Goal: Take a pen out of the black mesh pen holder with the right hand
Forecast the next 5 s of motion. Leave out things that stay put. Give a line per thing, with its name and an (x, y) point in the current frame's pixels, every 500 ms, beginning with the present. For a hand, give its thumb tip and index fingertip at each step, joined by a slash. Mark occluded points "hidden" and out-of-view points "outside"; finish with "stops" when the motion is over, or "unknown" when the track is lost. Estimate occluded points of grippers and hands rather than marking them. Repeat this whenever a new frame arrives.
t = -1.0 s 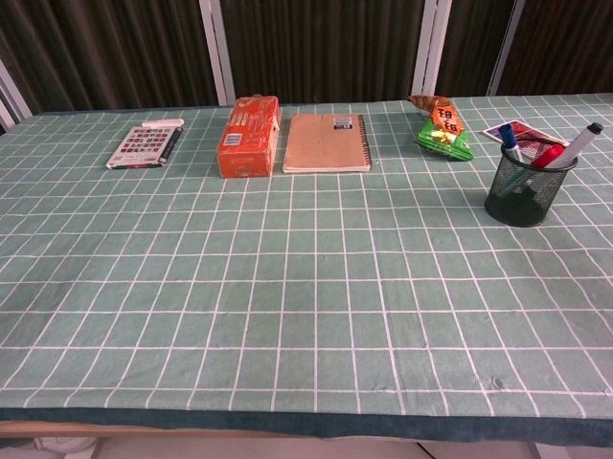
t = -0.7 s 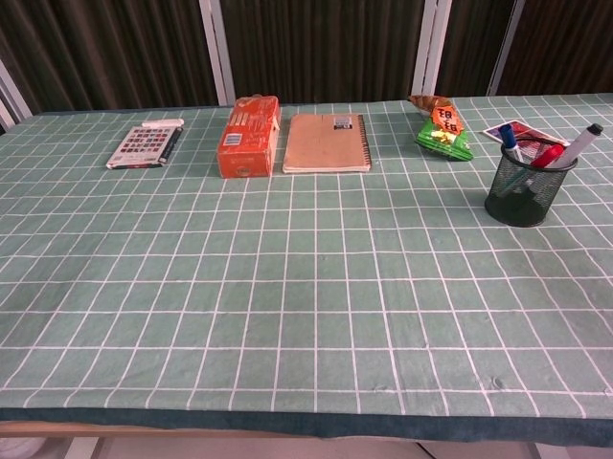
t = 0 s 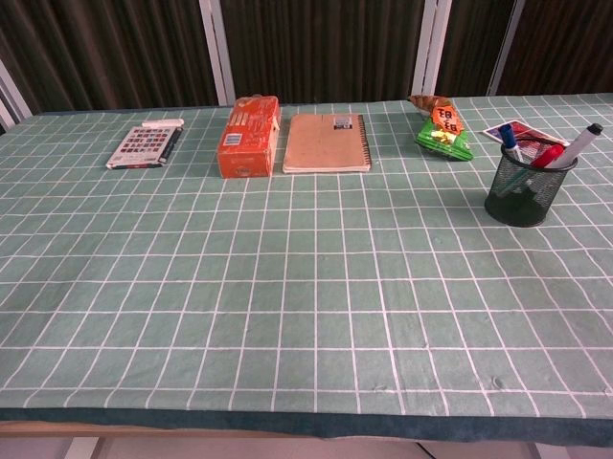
marker pen with red cap: (529, 172) (529, 172) (529, 172) (529, 172) (533, 172) (535, 172) (535, 172) (534, 161) (530, 120) (440, 159) (381, 209)
right robot hand: outside (562, 160)/(556, 131) (547, 167)/(544, 141) (542, 163)/(538, 140) (553, 162)/(549, 141) (557, 165)/(554, 145) (560, 162)/(558, 145) (557, 149)/(555, 133) (543, 104)/(542, 85) (465, 137)/(462, 121) (414, 181)/(409, 169)

